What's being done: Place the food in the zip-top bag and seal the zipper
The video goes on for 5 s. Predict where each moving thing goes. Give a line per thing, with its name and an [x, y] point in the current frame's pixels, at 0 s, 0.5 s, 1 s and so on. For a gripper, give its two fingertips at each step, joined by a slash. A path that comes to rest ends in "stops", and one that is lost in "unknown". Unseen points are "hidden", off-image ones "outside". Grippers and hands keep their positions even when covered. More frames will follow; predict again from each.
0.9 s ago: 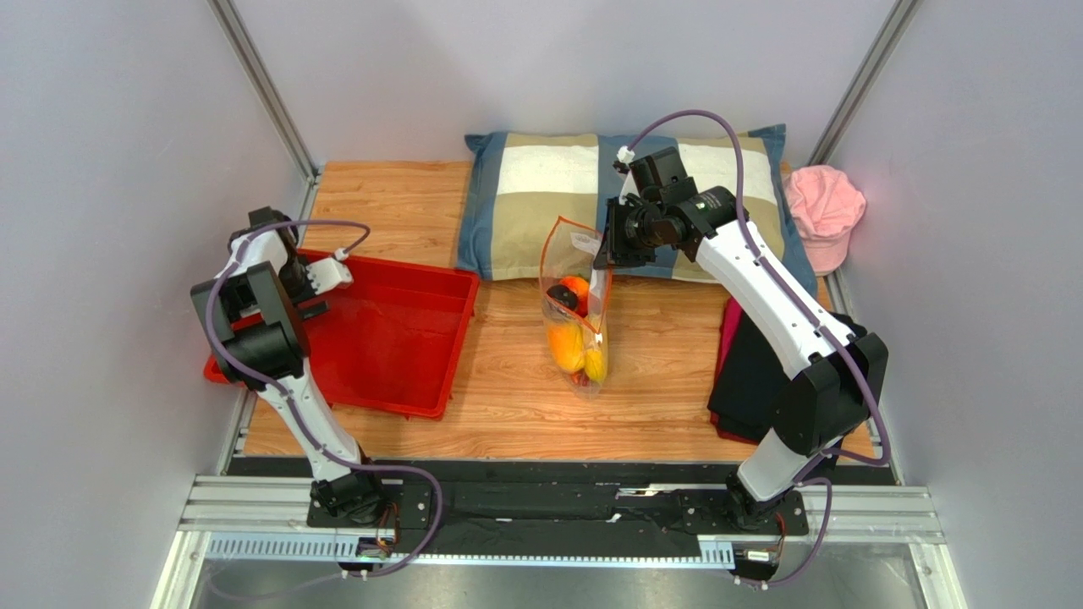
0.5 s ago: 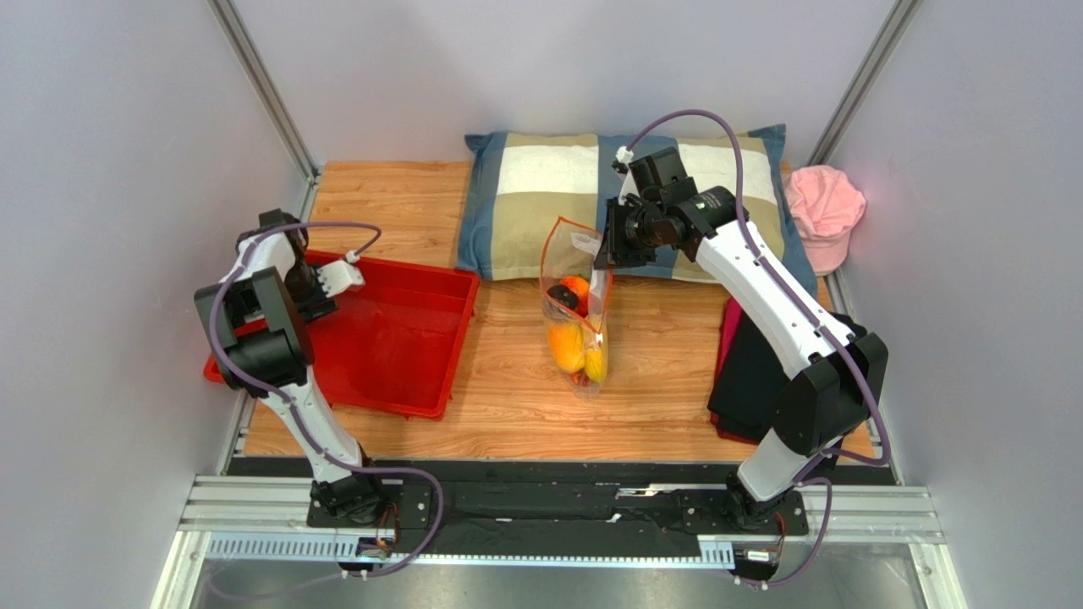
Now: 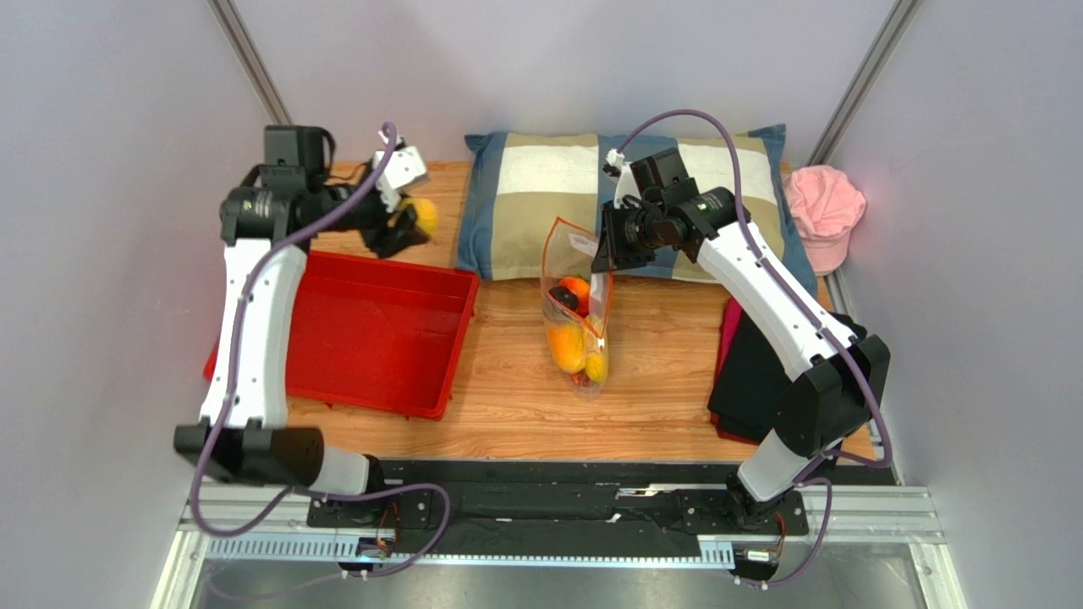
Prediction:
clear zip-top bag: [577, 308] [579, 317] [584, 334] [572, 340] [569, 345] [573, 346] [584, 342] [594, 330] stops
round yellow fruit: [420, 217] [555, 259] [571, 325] [563, 350] hidden hidden [596, 343] [613, 333] stops
orange-yellow mango: [565, 347] [570, 358] [578, 374] [575, 377] [571, 381] [567, 383] [572, 367] [591, 360] stops
dark purple fruit: [563, 298] [560, 312] hidden hidden hidden hidden [550, 338] [562, 332] stops
red tomato: [575, 293] [575, 305] hidden hidden hidden hidden [547, 318] [563, 315] stops
robot's left gripper: [413, 207]/[427, 236] [557, 246]/[562, 276] [571, 289]/[573, 334] [568, 330]/[555, 381] [572, 352]/[563, 385] [575, 368]/[575, 368] [594, 329]/[594, 329] [607, 308]/[607, 308] [611, 313]/[611, 313] [616, 312]/[616, 312] [612, 271]/[609, 305]
robot's right gripper: [596, 268]/[596, 268] [594, 277]/[594, 277] [584, 290]/[584, 290] [556, 298]/[556, 298] [547, 304]/[547, 304] [541, 282]/[566, 267] [635, 307]/[674, 281] [642, 346]/[671, 314] [631, 329]/[650, 302] [633, 311]/[634, 309] [632, 318]/[632, 318]

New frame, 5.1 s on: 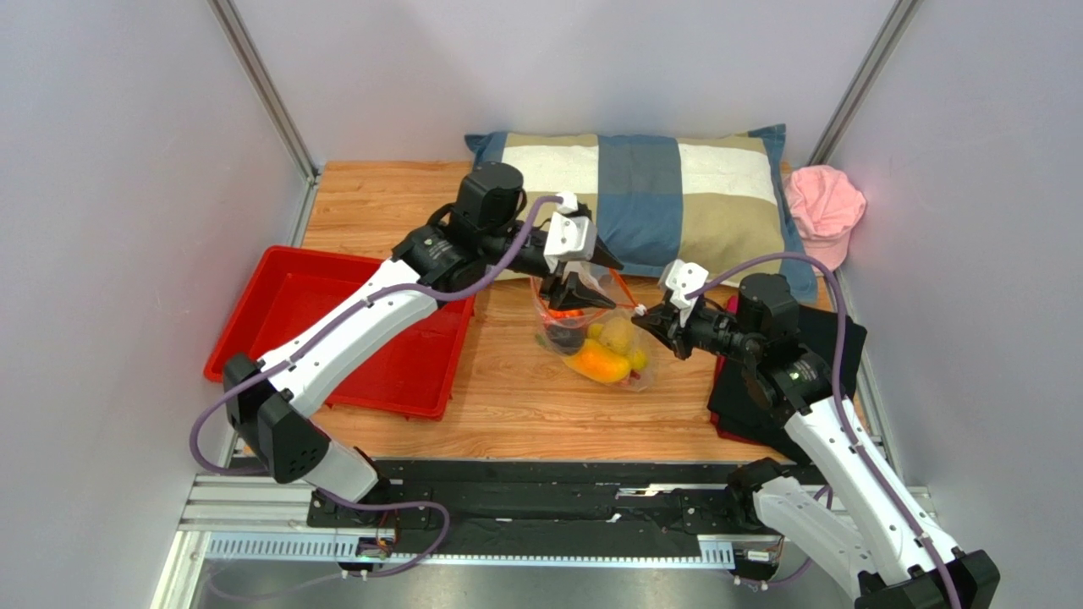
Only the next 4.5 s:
clear zip-top bag: [594, 326] [594, 332] [595, 333] [596, 333] [598, 332] [601, 333] [593, 329] [582, 322] [585, 300] [589, 285]
round yellow fruit: [618, 335] [618, 337] [618, 337] [620, 336] [624, 335] [630, 336] [623, 332] [611, 324] [618, 307] [621, 293]
orange-yellow mango: [596, 360] [596, 360] [597, 361] [600, 362] [603, 363] [608, 364] [601, 362] [588, 357] [598, 336] [604, 320]
dark purple fruit: [567, 335] [567, 337] [568, 337] [569, 337] [574, 336] [583, 334] [580, 331] [573, 324] [583, 300] [587, 285]
red tomato: [565, 315] [563, 315] [565, 315] [567, 316] [570, 318] [570, 323] [561, 324] [545, 326] [549, 315] [554, 303]
toy carrot: hidden hidden hidden hidden hidden hidden [572, 360] [563, 360] [577, 351] [585, 340]
robot's left gripper: [624, 271]/[617, 307] [646, 304]/[637, 330] [648, 305]/[643, 320] [644, 315]/[643, 315] [622, 303]/[621, 304] [553, 271]/[553, 271] [517, 262]/[517, 262] [507, 264]/[507, 264] [515, 234]/[516, 236] [473, 192]/[504, 211]
robot's right gripper: [632, 319]/[632, 319] [632, 319]/[632, 319] [632, 320]/[632, 320] [633, 320]/[633, 320] [643, 321]/[643, 321] [658, 318]/[658, 318] [666, 320]/[666, 320] [654, 304]/[654, 304] [657, 254]/[658, 253] [652, 247]/[694, 226]

